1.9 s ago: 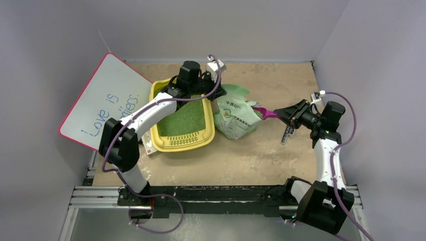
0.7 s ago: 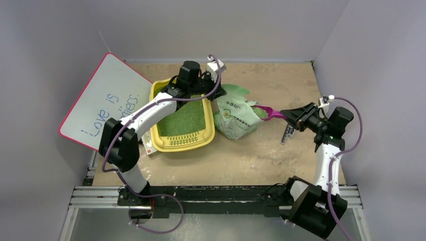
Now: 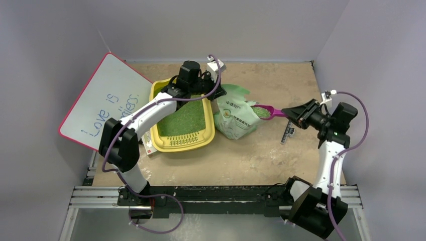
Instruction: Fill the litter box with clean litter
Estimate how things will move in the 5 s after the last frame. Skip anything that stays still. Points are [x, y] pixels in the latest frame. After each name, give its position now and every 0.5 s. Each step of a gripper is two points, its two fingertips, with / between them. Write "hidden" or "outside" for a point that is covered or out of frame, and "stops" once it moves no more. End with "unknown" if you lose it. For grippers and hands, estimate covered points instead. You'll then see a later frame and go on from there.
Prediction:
robot's right gripper: [283, 110]/[283, 112] [279, 118]/[278, 121] [276, 114]/[275, 117] [280, 115]/[279, 118] [282, 118]/[281, 121] [284, 116]/[283, 119] [285, 114]/[285, 117] [286, 114]/[285, 117] [286, 113]/[285, 116] [287, 111]/[286, 114] [288, 108]/[287, 111]

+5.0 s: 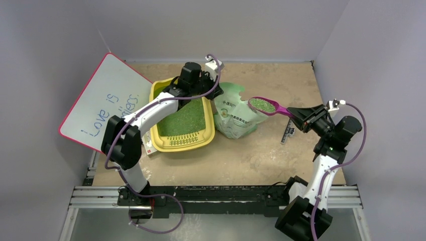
magenta plastic scoop: [270, 108] [265, 107] [251, 109] [232, 110] [216, 108] [201, 107] [198, 104] [196, 101] [196, 103] [198, 114] [202, 117]
robot's right gripper: [288, 108]/[287, 111] [283, 107]/[282, 109] [268, 107]/[268, 109] [247, 106]/[247, 109] [228, 107]/[229, 110] [213, 103]/[215, 104] [203, 104]/[206, 105] [203, 99]/[206, 100] [200, 96]/[203, 96] [199, 113]/[201, 113] [212, 114]/[215, 114]

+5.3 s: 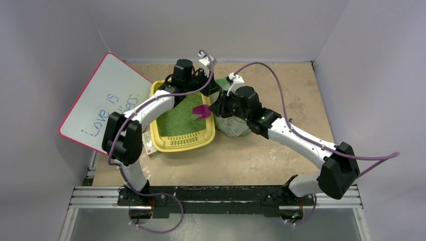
magenta plastic scoop: [205, 111] [204, 111] [201, 115] [198, 120] [193, 121] [191, 116] [195, 113] [189, 113] [187, 116] [194, 116] [193, 117]
robot's right gripper: [210, 107]/[214, 106] [208, 109]/[212, 107] [203, 115]/[206, 113] [203, 124]/[206, 122] [191, 122]/[194, 118] [189, 120]/[192, 117] [199, 114]/[203, 112] [188, 112]/[192, 109] [180, 118]/[183, 115] [196, 114]/[200, 111] [195, 118]/[198, 114]

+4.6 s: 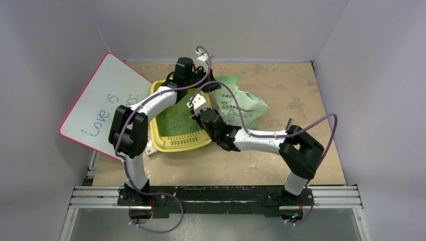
magenta plastic scoop: [196, 114] [192, 118] [194, 117] [210, 119] [216, 117] [234, 111] [252, 101] [266, 102] [262, 104] [254, 106] [255, 107]
robot's right gripper: [198, 112]/[202, 110] [191, 120]/[195, 117] [195, 119]/[199, 116] [212, 116]/[216, 115] [222, 112]/[226, 111] [240, 108]/[244, 108] [263, 91]/[267, 91] [272, 97]/[277, 97] [274, 95]/[279, 96] [252, 108]/[256, 109] [243, 108]/[246, 109]

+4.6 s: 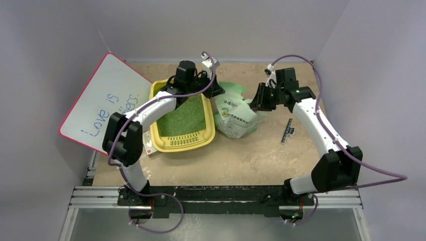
magenta plastic scoop: [252, 107] [256, 108] [260, 109] [264, 110] [269, 111] [267, 114] [271, 112] [272, 110] [272, 108] [268, 107] [248, 108]
robot's right gripper: [249, 108]/[253, 108] [242, 108]/[245, 109] [251, 104]/[252, 107] [275, 105]/[276, 108] [281, 109]/[281, 112] [279, 113]/[279, 116] [288, 112]/[287, 115] [287, 112]/[287, 115] [290, 108]/[290, 111] [287, 106]/[287, 109] [263, 105]/[263, 107]

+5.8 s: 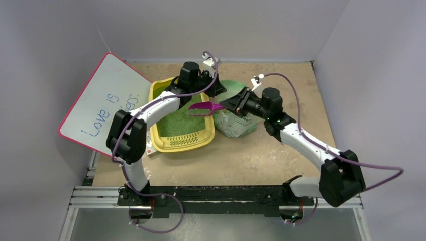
magenta plastic scoop: [208, 108] [208, 103] [201, 108] [209, 115] [234, 120] [237, 146] [233, 159] [230, 161] [232, 160] [238, 159] [240, 164]
robot's right gripper: [219, 104]/[221, 105] [214, 100]/[218, 100] [205, 106]/[208, 104] [213, 112]/[217, 110] [246, 115]/[249, 114] [249, 142]/[252, 143] [241, 153]/[243, 154] [239, 153]/[242, 156] [247, 147]/[256, 152] [258, 134]/[274, 139] [249, 120]/[267, 117]

